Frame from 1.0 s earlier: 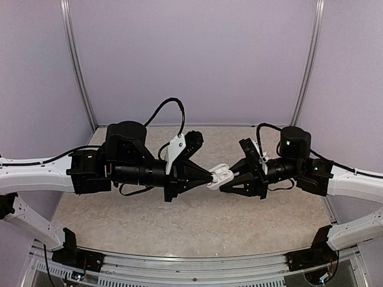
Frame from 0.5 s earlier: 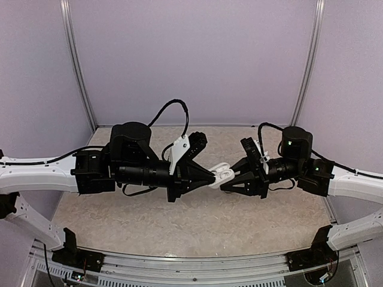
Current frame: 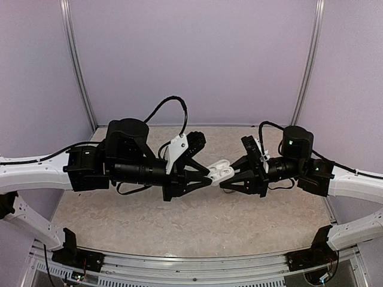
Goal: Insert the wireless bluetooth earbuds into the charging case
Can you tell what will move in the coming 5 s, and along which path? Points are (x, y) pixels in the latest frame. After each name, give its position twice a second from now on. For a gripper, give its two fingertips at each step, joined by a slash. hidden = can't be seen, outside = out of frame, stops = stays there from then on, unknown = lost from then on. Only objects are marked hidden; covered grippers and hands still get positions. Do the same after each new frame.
robot's left gripper: (208, 172)/(210, 181) (200, 161)/(202, 168) (211, 175)/(212, 178) (212, 178)/(212, 178) (191, 152)/(199, 177) (199, 164)/(206, 190) (210, 180)/(213, 208) (200, 164)/(210, 197) (203, 169)/(211, 194) (206, 167)/(213, 188) (207, 169)/(212, 184)
robot's right gripper: (221, 185)/(219, 177) (220, 185)/(218, 177) (220, 185)/(218, 178) (220, 187)/(218, 180) (220, 184)/(218, 177) (220, 185)/(218, 178) (221, 187)/(218, 180) (219, 184)/(217, 177) (214, 181)/(213, 176) stops

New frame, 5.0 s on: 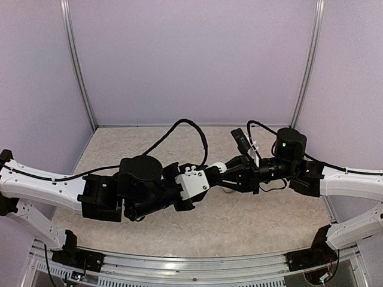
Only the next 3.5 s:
white oval charging case: (214, 172) (211, 184) (220, 199) (231, 206) (231, 203) stops
robot's left gripper: (207, 169)/(212, 183) (204, 179)/(209, 192) (213, 203)/(216, 212) (228, 205)/(231, 212) (228, 201)/(231, 209) (218, 180)/(225, 201) (150, 140)/(167, 145) (118, 159)/(137, 154)
robot's right gripper: (213, 180)/(212, 176) (231, 164)/(230, 149) (245, 155)/(249, 139) (247, 155)/(252, 139) (247, 157)/(252, 139) (239, 159)/(246, 145) (235, 155)/(246, 147) (235, 168)/(250, 165)

